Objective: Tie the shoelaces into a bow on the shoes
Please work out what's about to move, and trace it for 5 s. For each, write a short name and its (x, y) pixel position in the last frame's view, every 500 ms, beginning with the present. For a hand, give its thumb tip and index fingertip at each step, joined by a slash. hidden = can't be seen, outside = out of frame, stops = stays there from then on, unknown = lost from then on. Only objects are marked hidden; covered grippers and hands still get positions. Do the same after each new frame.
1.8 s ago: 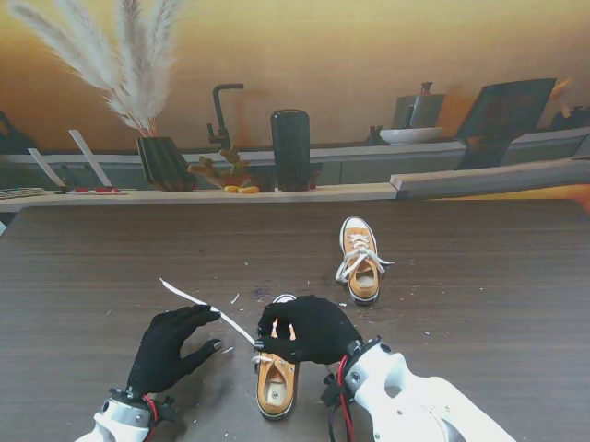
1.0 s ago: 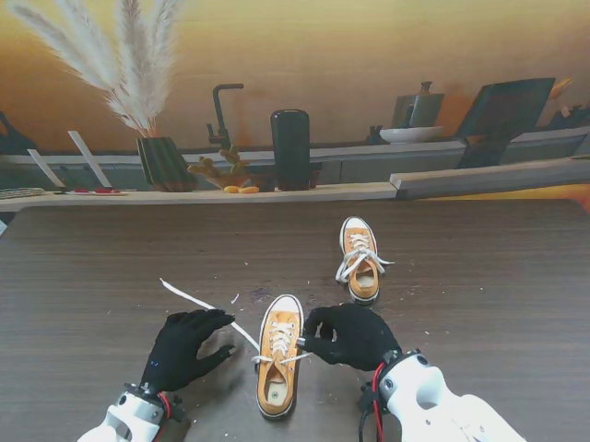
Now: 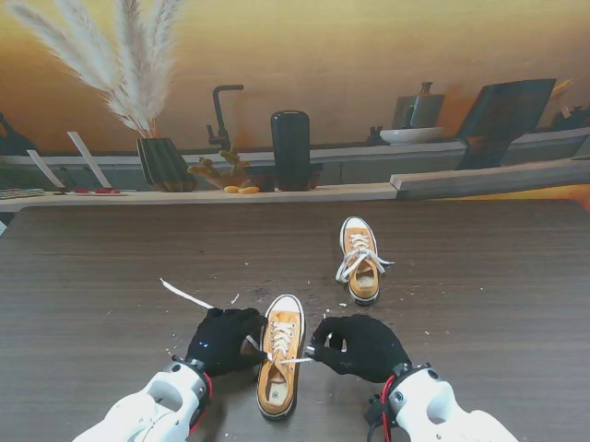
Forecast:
white shoelace: (261, 333) (262, 333) (262, 333) (263, 333) (264, 332) (265, 331) (266, 331) (270, 334) (276, 338) (281, 341) (282, 342)
left black-gloved robot hand: (265, 355)/(265, 320) (267, 354)/(268, 327) (269, 353)/(271, 334) (269, 349)/(274, 334) (264, 338)/(270, 326) (262, 325)/(267, 313) (262, 323)/(266, 310) (263, 319)/(262, 304) (289, 342)/(286, 314) (313, 357)/(306, 325) (321, 351)/(310, 331)
right black-gloved robot hand: (308, 351)/(315, 343) (309, 352)/(316, 345) (310, 354)/(318, 346) (310, 355)/(317, 346) (309, 355)/(317, 347) (307, 357)/(316, 348) (307, 357)/(315, 348) (307, 345)/(313, 336) (304, 330)/(309, 321) (299, 324)/(304, 314) (297, 328)/(300, 318)

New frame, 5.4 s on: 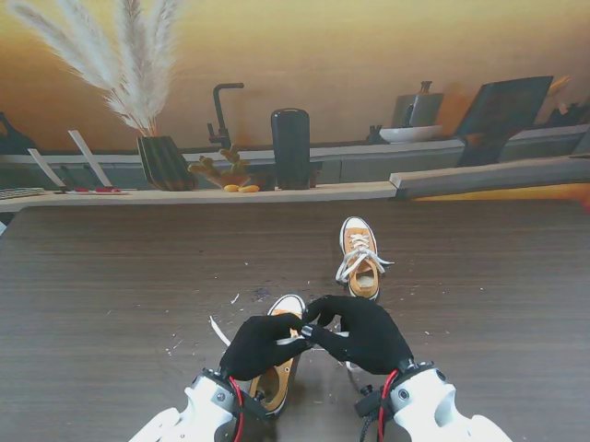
white shoelace: (282, 341) (282, 342) (281, 343) (281, 340) (282, 337) (283, 335) (282, 335) (280, 336) (278, 336) (276, 335) (275, 329)
left black-gloved robot hand: (311, 342)/(306, 328) (302, 339)/(306, 329) (305, 338)/(304, 328) (306, 340)/(301, 328) (303, 341)/(301, 328) (299, 341)/(301, 328) (285, 338)/(287, 320) (271, 331)/(272, 312) (260, 322)/(262, 305) (254, 305)/(257, 290) (255, 285)/(258, 270)
right black-gloved robot hand: (303, 331)/(306, 318) (305, 346)/(308, 331) (302, 369)/(307, 358) (310, 375)/(312, 355) (309, 364)/(310, 329) (307, 352)/(307, 302) (307, 347)/(311, 294) (309, 337)/(312, 294) (307, 324)/(308, 300) (295, 318)/(304, 304) (288, 308)/(298, 294)

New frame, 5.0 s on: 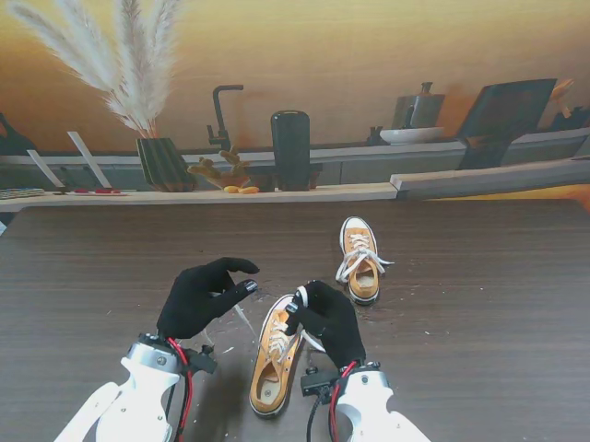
white shoelace: (275, 329) (275, 323) (278, 316) (285, 313) (292, 311) (292, 324) (292, 330) stops
left black-gloved robot hand: (255, 285)/(258, 270) (269, 254)/(275, 246) (290, 232)/(297, 225) (323, 212)/(331, 206) (351, 215)/(357, 208) (356, 225)/(366, 202) (316, 260)/(328, 231) (263, 302)/(275, 271) (255, 325)/(268, 291) (279, 335)/(293, 298) (275, 320)/(291, 299)
right black-gloved robot hand: (288, 308)/(298, 294) (282, 305)/(286, 294) (273, 309)/(270, 297) (262, 324)/(268, 306) (261, 331)/(268, 313) (260, 335)/(268, 316) stops

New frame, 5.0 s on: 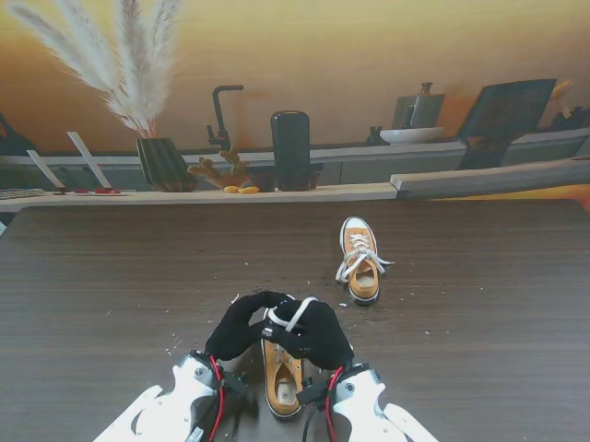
white shoelace: (290, 333) (279, 322) (275, 327) (279, 337) (286, 346) (287, 351) stops
left black-gloved robot hand: (275, 320)/(291, 299) (246, 284)/(254, 278) (232, 312)/(236, 305) (247, 373)/(248, 358) (272, 410)/(274, 393) (266, 432)/(272, 420) (233, 414)/(236, 396) (238, 387)/(239, 348) (267, 379)/(268, 335) (284, 372)/(284, 340) (290, 373)/(283, 343)
right black-gloved robot hand: (264, 331)/(270, 318) (267, 314)/(264, 320) (268, 309)/(265, 318) (267, 308)/(264, 317) (267, 307)/(264, 317) (268, 307)/(264, 317) (270, 307)/(266, 317) (270, 309)/(266, 318) (269, 311)/(265, 320) stops

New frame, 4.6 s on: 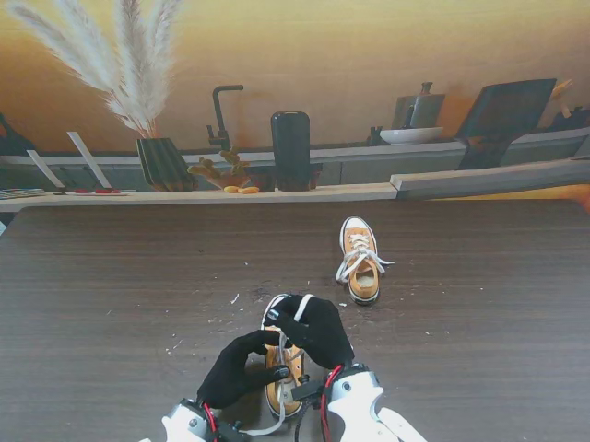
white shoelace: (286, 355) (287, 355) (285, 353) (284, 352) (283, 351) (283, 349) (282, 346) (281, 343) (279, 340) stops
left black-gloved robot hand: (288, 371)/(287, 341) (290, 373)/(281, 343) (279, 351)/(271, 343) (273, 347)/(272, 349) (266, 343)/(273, 355) (261, 336)/(279, 344) (249, 331)/(272, 327) (237, 325)/(262, 310) (235, 323)/(263, 318) (226, 324)/(251, 311) (226, 323)/(231, 311)
right black-gloved robot hand: (268, 314)/(265, 322) (271, 314)/(268, 322) (270, 315)/(267, 323) (269, 316)/(266, 325) (267, 318)/(265, 327) (270, 320)/(266, 328) (274, 323)/(270, 330) (277, 325)/(275, 332) (283, 331)/(284, 337) (289, 335)/(292, 326) (296, 331)/(302, 325)

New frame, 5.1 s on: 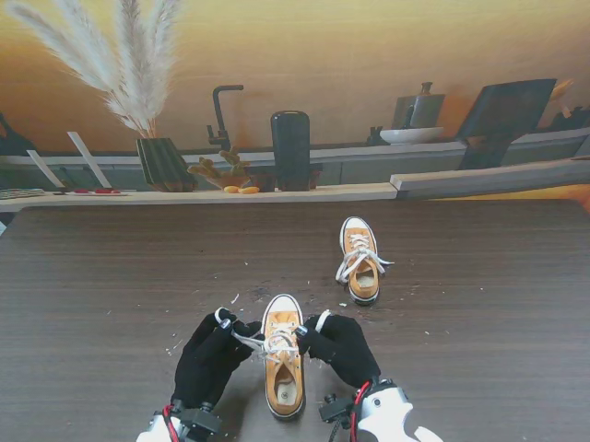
white shoelace: (277, 338) (279, 338) (280, 342) (282, 346) (284, 349) (285, 351) (283, 346) (282, 345) (282, 350) (284, 353) (288, 353)
left black-gloved robot hand: (227, 322)/(225, 312) (227, 313)/(226, 303) (225, 310)/(221, 302) (214, 317)/(209, 309) (203, 327)/(199, 319) (194, 336)/(188, 328) (187, 331)/(187, 318) (181, 343)/(174, 327) (173, 344)/(159, 339) (177, 355)/(170, 345) (188, 372)/(192, 353)
right black-gloved robot hand: (298, 330)/(305, 325) (314, 321)/(322, 320) (329, 315)/(341, 311) (351, 318)/(364, 314) (364, 326)/(378, 323) (374, 331)/(385, 326) (378, 327)/(388, 318) (379, 335)/(381, 311) (384, 337)/(393, 326) (367, 346)/(376, 336) (332, 363)/(333, 344)

